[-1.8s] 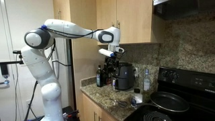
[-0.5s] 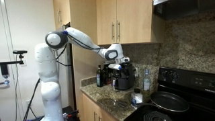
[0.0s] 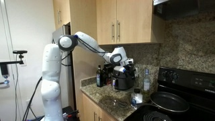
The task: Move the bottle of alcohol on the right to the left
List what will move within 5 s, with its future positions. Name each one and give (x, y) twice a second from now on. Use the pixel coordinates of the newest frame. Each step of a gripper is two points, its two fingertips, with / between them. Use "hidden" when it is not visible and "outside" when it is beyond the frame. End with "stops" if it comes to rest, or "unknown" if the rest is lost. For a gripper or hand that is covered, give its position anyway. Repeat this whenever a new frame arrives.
clear wine bottle with blue cap: (146, 86) (146, 86) (146, 86) (146, 86) (146, 86) (147, 86) (147, 86) (143, 85) (138, 84) (129, 84) (118, 84)
gripper: (133, 79)/(127, 77) (137, 79)/(131, 78) (145, 75)/(139, 74) (146, 75)/(140, 73) (149, 74)/(144, 72) (149, 74)/(148, 73) (149, 74)/(148, 73) (146, 71)/(144, 71) (141, 72)/(140, 71) (134, 72)/(133, 72) (124, 73)/(122, 73)

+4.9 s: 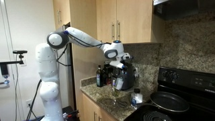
clear wine bottle with blue cap: (119, 84) (112, 82) (108, 83) (105, 84) (105, 83) (106, 81) (106, 80) (104, 79) stops
gripper: (125, 73)/(123, 73) (118, 71)/(116, 71) (116, 72)/(114, 71) (109, 74)/(108, 73) (110, 70)/(108, 70) (110, 72)/(108, 72) (107, 72)/(106, 72) (105, 70)/(103, 70) (103, 70)/(101, 70) (103, 70)/(102, 70) (105, 70)/(103, 70)

